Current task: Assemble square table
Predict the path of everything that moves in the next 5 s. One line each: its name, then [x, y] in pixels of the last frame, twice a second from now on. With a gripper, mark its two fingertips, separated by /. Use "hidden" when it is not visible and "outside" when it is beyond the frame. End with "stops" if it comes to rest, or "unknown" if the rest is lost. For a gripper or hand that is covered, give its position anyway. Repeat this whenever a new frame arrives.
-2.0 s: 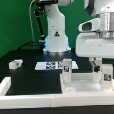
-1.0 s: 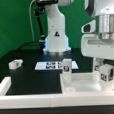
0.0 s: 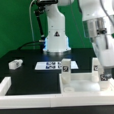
white table leg: [104, 78] [104, 78] [104, 78] [105, 78] [106, 78] [107, 78] stops
gripper: [106, 72]/[111, 76] [104, 72]/outside [98, 73]/outside [103, 73]/[113, 74] [104, 73]/[111, 75] [107, 73]/[108, 76] [106, 71]/[111, 76] [103, 72]/[113, 76] [103, 72]/[113, 76] [97, 72]/outside [95, 73]/outside

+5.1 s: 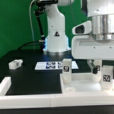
gripper: [97, 73]/outside [100, 74]/[108, 75] [103, 72]/[104, 75] [106, 72]/[103, 75] [107, 70]/outside [99, 72]/outside [103, 73]/[112, 75] [105, 73]/[106, 75] [107, 72]/[106, 76] [104, 70]/outside [98, 73]/outside

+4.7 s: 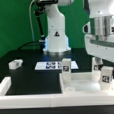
white table leg: [107, 79] [107, 79] [107, 79] [103, 79] [103, 79] [103, 79] [103, 79] [103, 79] [104, 79] [102, 79] [100, 79]
white square tabletop: [86, 84] [87, 85] [87, 85] [84, 84] [84, 85] [84, 85] [84, 85] [84, 85] [84, 85] [83, 84] [82, 83]
white table leg: [66, 70] [67, 71] [67, 71] [65, 71] [64, 71] [64, 71] [64, 71] [64, 71] [65, 71] [64, 69] [66, 68]
white table leg: [96, 69] [97, 70] [97, 70] [95, 69] [94, 70] [94, 70] [94, 70] [94, 70] [95, 70] [94, 69] [96, 69]
gripper: [102, 70]/outside [100, 73]/outside [103, 73]/[111, 75] [101, 72]/[103, 76] [103, 73]/[101, 76] [101, 71]/[107, 78] [95, 73]/[112, 77] [98, 74]/[109, 77] [100, 74]/[106, 77] [101, 73]/[100, 77] [101, 73]/[98, 77]

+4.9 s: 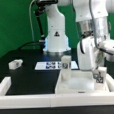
gripper: [101, 73]/[98, 77] [103, 70]/[98, 78] [92, 60]/[87, 66] [91, 60]/[87, 66] [66, 55]/[65, 58] [61, 56]/[67, 59] [37, 59]/[49, 59] [32, 59]/[45, 59] [20, 61]/[31, 61] [16, 60]/[27, 60] [8, 62]/[19, 61]

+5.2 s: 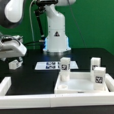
white table leg: [15, 64] [15, 64] [15, 64] [15, 64] [15, 64] [16, 65] [16, 65] [19, 59] [21, 55] [30, 48] [34, 47]
gripper: [8, 62]/[19, 61] [5, 62]/[16, 62] [11, 63]/[21, 63] [11, 63]/[20, 63] [11, 63]/[20, 65] [14, 64]/[17, 64] [14, 64]/[17, 64] [17, 56]/[22, 56] [18, 55]/[23, 55] [24, 48]/[31, 47] [26, 46]/[34, 46]

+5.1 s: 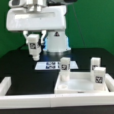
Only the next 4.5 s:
white table leg: [35, 46] [43, 46] [51, 51] [57, 56] [57, 59] [60, 68] [64, 73] [63, 73] [64, 74] [65, 75]
gripper: [29, 45]/[37, 45] [37, 41]/[46, 41] [44, 49]/[53, 50] [56, 53]/[65, 53] [53, 57]/[62, 57] [57, 67]/[67, 67] [61, 70]/[70, 71] [59, 70]/[68, 71] [60, 72]/[69, 72] [56, 72]/[74, 73]

